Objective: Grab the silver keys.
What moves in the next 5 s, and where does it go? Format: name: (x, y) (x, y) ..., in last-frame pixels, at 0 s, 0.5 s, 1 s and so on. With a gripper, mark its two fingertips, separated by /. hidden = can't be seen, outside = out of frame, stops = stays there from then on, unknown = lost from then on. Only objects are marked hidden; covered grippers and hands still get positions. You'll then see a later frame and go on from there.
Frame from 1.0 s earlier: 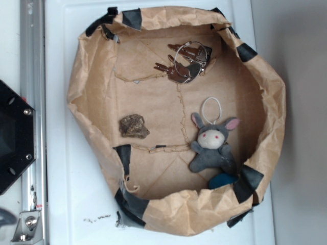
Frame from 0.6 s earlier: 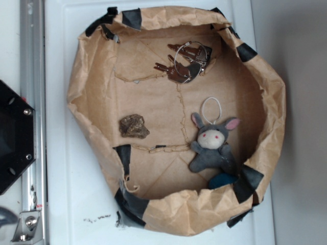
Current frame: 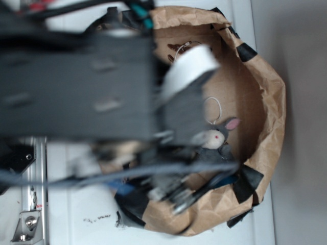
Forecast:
black robot gripper: (161, 186)/(102, 145) (191, 120)/(140, 86) (199, 103)/(149, 72) (201, 99)/(154, 69) (204, 95)/(159, 65) (206, 80)/(165, 53) (205, 75)/(166, 49) (206, 72)/(174, 51) (194, 65)/(186, 59) (192, 67)/(185, 62) (188, 80)/(180, 75)

